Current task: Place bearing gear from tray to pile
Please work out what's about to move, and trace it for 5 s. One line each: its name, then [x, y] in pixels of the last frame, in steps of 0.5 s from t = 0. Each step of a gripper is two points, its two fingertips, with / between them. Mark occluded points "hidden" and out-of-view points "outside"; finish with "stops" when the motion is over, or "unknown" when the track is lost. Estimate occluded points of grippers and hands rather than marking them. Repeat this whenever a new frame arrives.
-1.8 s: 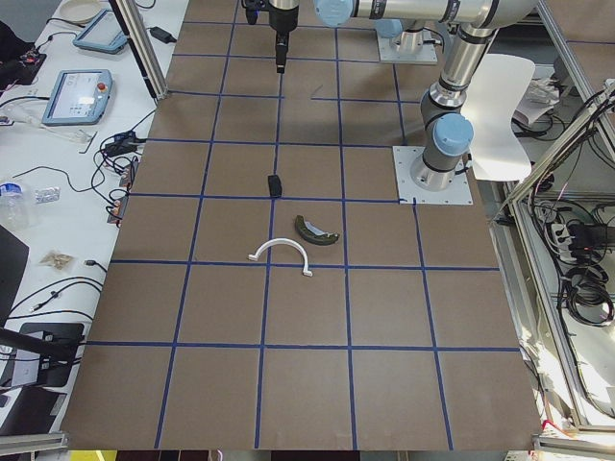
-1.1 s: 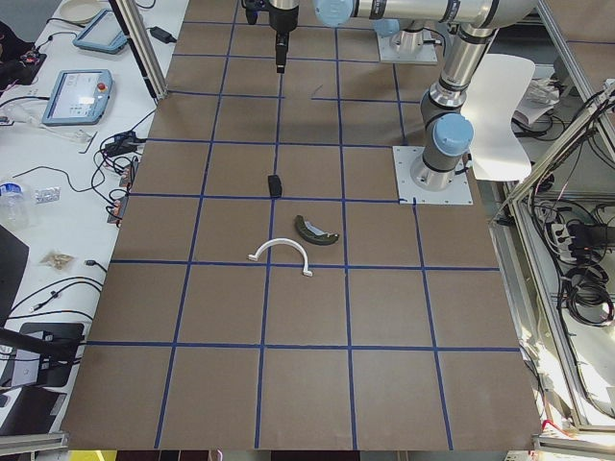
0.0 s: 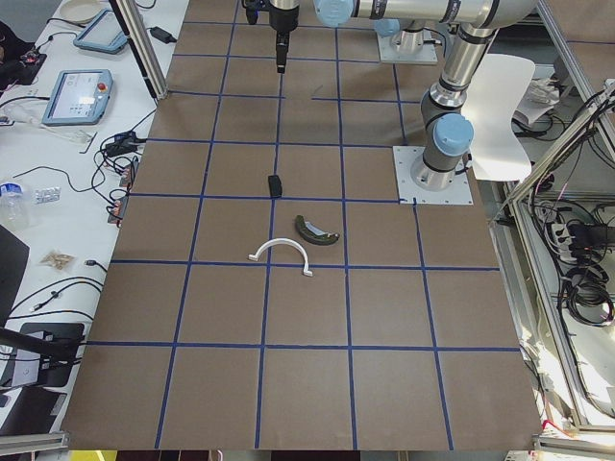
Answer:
robot's right gripper: outside outside outside outside outside outside outside outside [299, 9]/[295, 9] [300, 42]/[296, 40] [306, 71]/[301, 69]

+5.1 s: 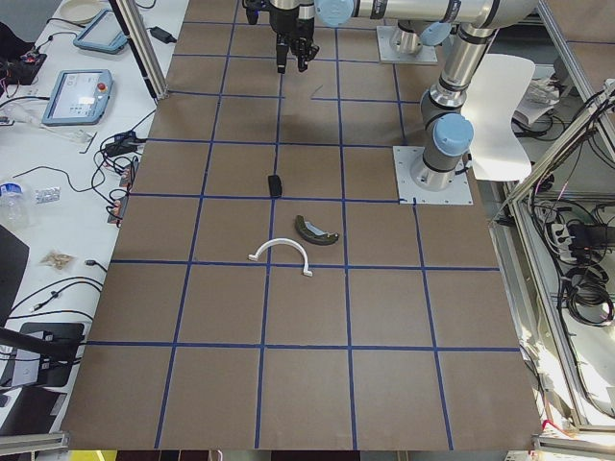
small black bearing gear: [302, 69] [303, 89] [304, 103] [304, 106] [305, 108] [305, 108] [305, 108] [302, 107] [300, 107] [297, 111] [291, 138]
robot's left gripper: [281, 73]/[283, 53] [281, 75]/[283, 55] [280, 78]/[282, 58] [285, 98]/[286, 79] [301, 115]/[301, 98] [308, 115]/[307, 99] [310, 117]/[309, 103] [307, 118]/[306, 104] [304, 114]/[304, 109] [290, 108]/[290, 103] [283, 129]/[284, 123]
robot's right gripper: [306, 77]/[302, 75] [307, 99]/[302, 97] [310, 102]/[299, 97] [308, 84]/[290, 76] [302, 42]/[289, 34] [302, 10]/[294, 0] outside outside outside outside outside

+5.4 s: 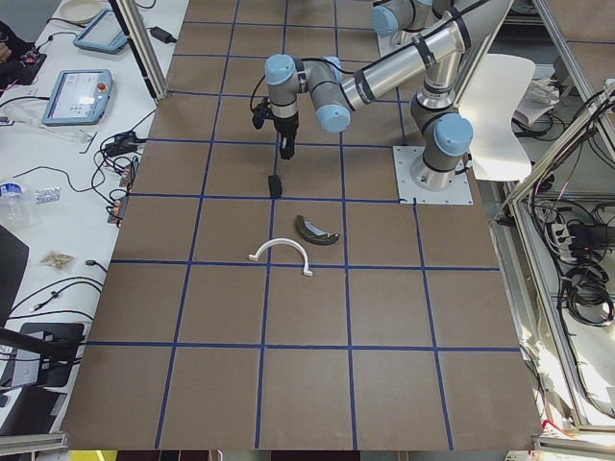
small black bearing gear: [286, 158] [293, 175] [299, 192] [304, 206] stops
robot's left gripper: [290, 161]/[292, 155] [297, 199]/[300, 193] [299, 207]/[302, 196] [288, 194]/[294, 174] [288, 128]/[289, 108] [292, 77]/[293, 59] [299, 70]/[300, 52] stops
robot's right gripper: outside outside outside outside outside outside outside outside outside outside [298, 30]/[300, 27]

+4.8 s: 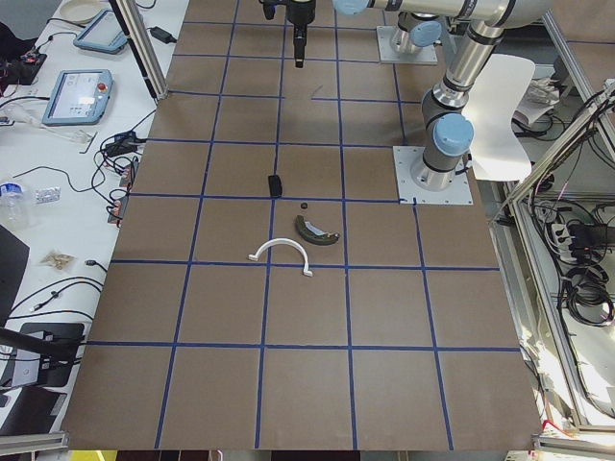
robot's left gripper: [299, 68]/[300, 48] [298, 68]/[299, 48] [298, 68]/[299, 49] [299, 69]/[299, 49] [299, 69]/[300, 49] [299, 74]/[299, 54] [296, 101]/[297, 82] [305, 121]/[305, 104] [312, 122]/[313, 107] [310, 124]/[310, 109] [307, 125]/[308, 113]
robot's right gripper: [298, 15]/[300, 12] [301, 62]/[303, 59] [305, 97]/[307, 94] [308, 112]/[310, 108] [301, 104]/[306, 94] [296, 63]/[299, 51] [300, 15]/[300, 3] outside outside outside outside

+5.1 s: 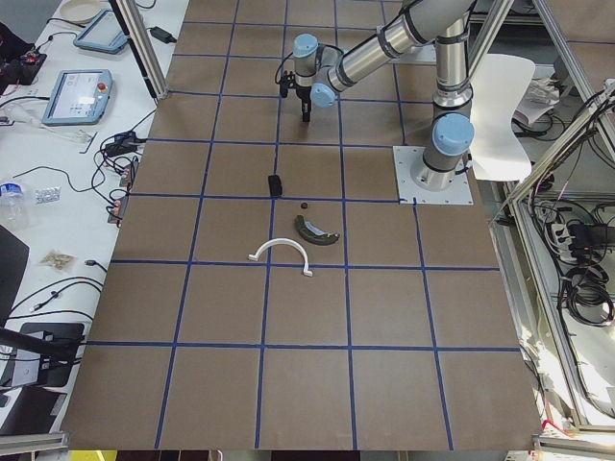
small black bearing gear: [306, 116] [299, 133] [293, 150] [292, 168] [296, 189] [298, 203] stops
robot's left gripper: [307, 125]/[307, 114] [300, 121]/[300, 116] [291, 141]/[292, 136] [292, 178]/[293, 173] [297, 190]/[298, 183] [296, 193]/[298, 173] [293, 157]/[296, 137] [297, 89]/[298, 70] [304, 65]/[306, 47] [303, 63]/[304, 44] [303, 62]/[303, 44]

